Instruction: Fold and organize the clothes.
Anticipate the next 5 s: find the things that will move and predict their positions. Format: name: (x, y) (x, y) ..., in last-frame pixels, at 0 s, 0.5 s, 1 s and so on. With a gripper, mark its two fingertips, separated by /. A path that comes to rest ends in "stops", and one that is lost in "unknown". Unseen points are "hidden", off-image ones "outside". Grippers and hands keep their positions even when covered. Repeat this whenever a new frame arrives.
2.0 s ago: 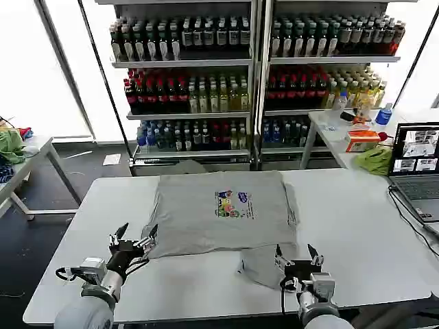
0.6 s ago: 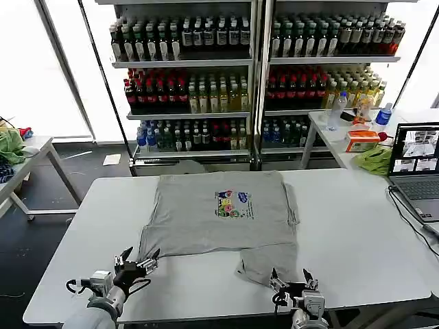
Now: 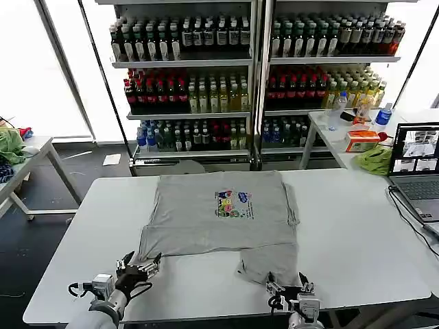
grey printed T-shirt: (225, 217) (225, 217) (225, 217) (225, 216) (224, 212) (223, 205) (222, 200) stops
robot's left gripper: (139, 253)/(161, 254) (151, 257)/(151, 257) (154, 257)/(154, 257) (155, 251)/(155, 251) (153, 236)/(153, 236) (153, 218)/(153, 218) (157, 201)/(157, 201) (162, 196)/(162, 196) (151, 198)/(170, 198) (147, 198)/(167, 198) (143, 200)/(164, 200)
robot's right gripper: (269, 271)/(295, 271) (280, 272)/(280, 272) (280, 270)/(280, 270) (282, 254)/(282, 254) (284, 230)/(284, 230) (282, 207)/(282, 207) (276, 183)/(276, 183) (273, 178)/(273, 178) (271, 182)/(278, 181) (262, 182)/(283, 182) (267, 181)/(287, 183)

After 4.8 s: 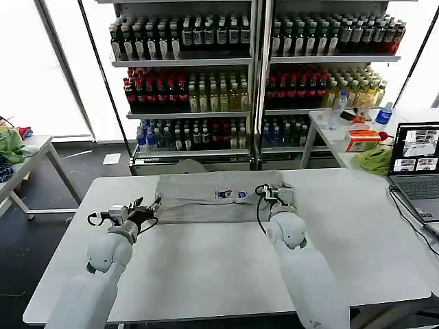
robot's left gripper: (142, 199)/(163, 199) (140, 201)/(161, 201) (140, 206)/(162, 206) (138, 208)/(160, 208) (139, 210)/(161, 210) (141, 213)/(162, 213) (143, 215)/(164, 216) (146, 218)/(162, 219) (156, 222)/(157, 222) stops
robot's right gripper: (265, 183)/(286, 184) (269, 179)/(290, 182) (275, 171)/(298, 174) (282, 190)/(306, 192) (286, 201)/(309, 202) (287, 204)/(309, 205) (284, 208)/(306, 209) (282, 213)/(303, 214) (291, 218)/(291, 218) (290, 220)/(290, 220) (290, 222)/(290, 222)

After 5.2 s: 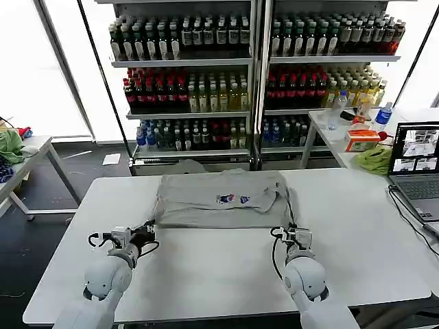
grey printed T-shirt: (224, 201) (226, 209) (232, 227) (236, 240) (239, 244) stops
robot's left gripper: (154, 221)/(155, 221) (154, 230)/(154, 230) (158, 253)/(158, 253) (162, 278)/(163, 279) (154, 287)/(180, 292) (153, 275)/(180, 280) (143, 245)/(170, 247) (147, 218)/(172, 219) (150, 202)/(173, 204) (156, 194)/(176, 196) (152, 197)/(172, 200)
robot's right gripper: (290, 220)/(290, 220) (294, 225)/(294, 225) (305, 249)/(305, 249) (317, 268)/(317, 268) (307, 276)/(335, 275) (308, 259)/(338, 260) (311, 225)/(339, 220) (308, 204)/(333, 198) (305, 179)/(329, 175) (294, 171)/(315, 168) (280, 171)/(299, 168)

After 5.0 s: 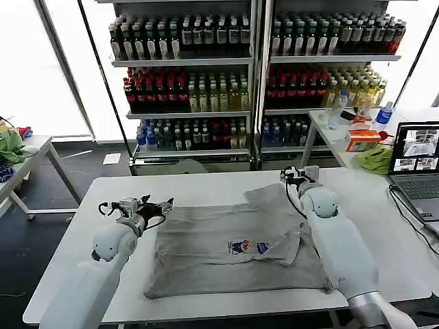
robot's left gripper: (152, 197)/(172, 200) (152, 203)/(172, 205) (155, 205)/(175, 208) (156, 207)/(176, 209) (168, 211)/(170, 211) (170, 214)/(170, 214) (174, 210)/(174, 210) (170, 206)/(171, 206) (168, 207)/(168, 207) (164, 213)/(165, 213) (166, 229)/(166, 229)
robot's right gripper: (280, 171)/(299, 168) (273, 177)/(291, 175) (272, 182)/(291, 180) (271, 185)/(289, 183) (274, 189)/(285, 188) (281, 193)/(281, 193) (285, 195)/(285, 195) (285, 186)/(285, 186) (289, 176)/(289, 176) (296, 186)/(296, 186) (301, 212)/(301, 212)

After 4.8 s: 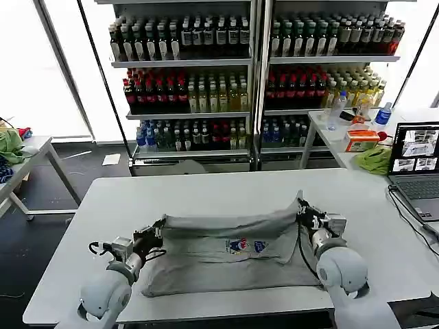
grey printed T-shirt: (237, 252) (237, 260) (237, 262) (238, 262) (238, 263) (238, 263) (238, 263) (238, 263) (237, 262) (236, 262) (226, 259)
robot's left gripper: (165, 222)/(166, 222) (165, 239)/(165, 239) (167, 247)/(167, 247) (157, 243)/(179, 249) (151, 238)/(174, 242) (150, 243)/(173, 244) (152, 246)/(174, 245) (165, 252)/(166, 252) (165, 256)/(165, 256) (166, 256)/(166, 256) (156, 249)/(156, 249)
robot's right gripper: (298, 202)/(298, 202) (305, 224)/(305, 224) (307, 241)/(307, 241) (299, 247)/(323, 247) (305, 230)/(331, 230) (302, 224)/(329, 224) (299, 221)/(326, 220) (294, 219)/(321, 218) (295, 217)/(322, 216) (293, 217)/(320, 216) (291, 217)/(317, 216)

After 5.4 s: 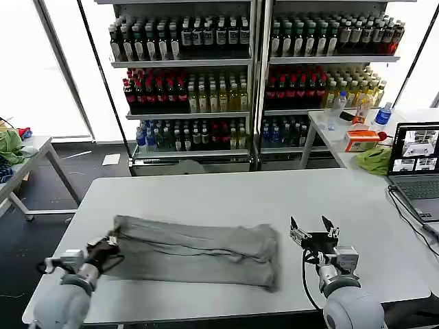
grey printed T-shirt: (193, 253) (103, 239) (117, 241) (131, 243) (138, 244) stops
robot's left gripper: (118, 228)/(118, 228) (33, 205)/(33, 205) (69, 204)/(69, 204) (129, 214)/(129, 214) (159, 223)/(159, 223) (161, 224)/(182, 229) (162, 213)/(183, 213) (115, 208)/(137, 205) (101, 222)/(123, 217) (100, 232)/(121, 228) (113, 237)/(113, 237)
robot's right gripper: (291, 215)/(317, 214) (289, 215)/(315, 213) (293, 217)/(320, 216) (296, 221)/(323, 220) (296, 226)/(323, 226) (293, 227)/(319, 227) (291, 225)/(317, 224) stops

